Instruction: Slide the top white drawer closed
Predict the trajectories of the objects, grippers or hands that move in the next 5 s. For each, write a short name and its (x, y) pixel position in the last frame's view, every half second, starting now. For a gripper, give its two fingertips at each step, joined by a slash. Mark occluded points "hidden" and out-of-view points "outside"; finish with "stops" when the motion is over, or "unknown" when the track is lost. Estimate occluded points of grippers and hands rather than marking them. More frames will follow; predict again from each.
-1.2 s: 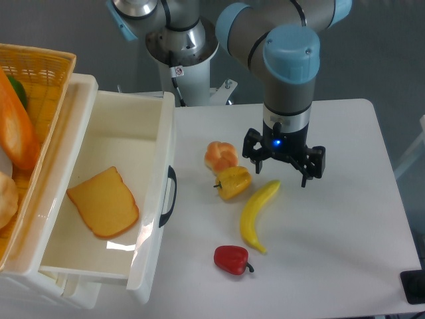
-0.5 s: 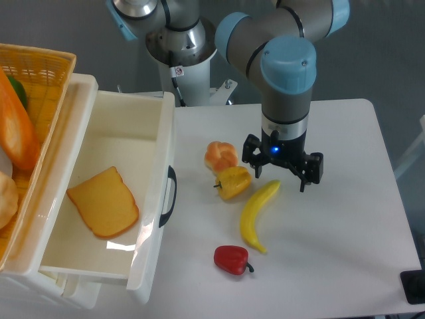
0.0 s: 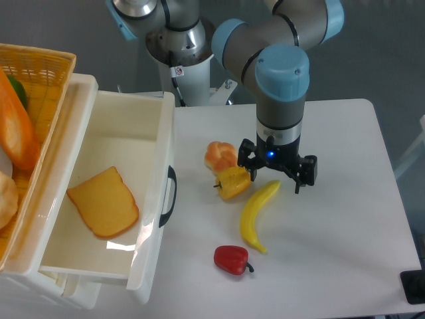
white drawer with black handle: (112, 193) (112, 193) (112, 193) (112, 193) (112, 193) (112, 193) (112, 193) (109, 193) (103, 192) (95, 191) (87, 191)
slice of toast: (104, 203) (104, 203) (104, 203) (104, 203) (104, 203) (104, 203) (104, 203) (101, 202) (88, 201) (73, 199) (57, 198)
gripper: (294, 190)/(254, 178) (287, 194)/(248, 184) (282, 196)/(243, 191) (260, 206)/(223, 202) (242, 214)/(205, 209) (231, 217)/(194, 212) (225, 218)/(187, 212) (221, 217)/(183, 210) (211, 217)/(173, 209) (195, 218)/(157, 208) (181, 218)/(142, 207)

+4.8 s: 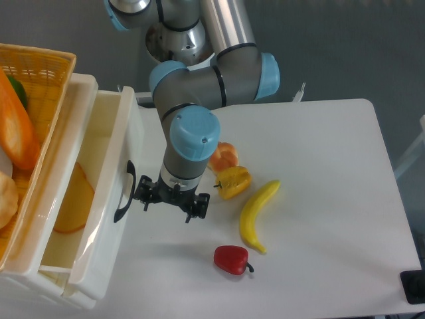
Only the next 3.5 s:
white drawer with black handle: (89, 191) (82, 190) (78, 189) stops
slice of toast: (62, 198) (48, 197) hidden hidden hidden hidden hidden hidden
gripper: (185, 218)/(147, 207) (172, 218)/(134, 206) (163, 218)/(125, 204) (160, 217)/(123, 204) (161, 217)/(123, 204) (179, 219)/(140, 206) (242, 209)/(205, 193) (313, 172)/(277, 153)

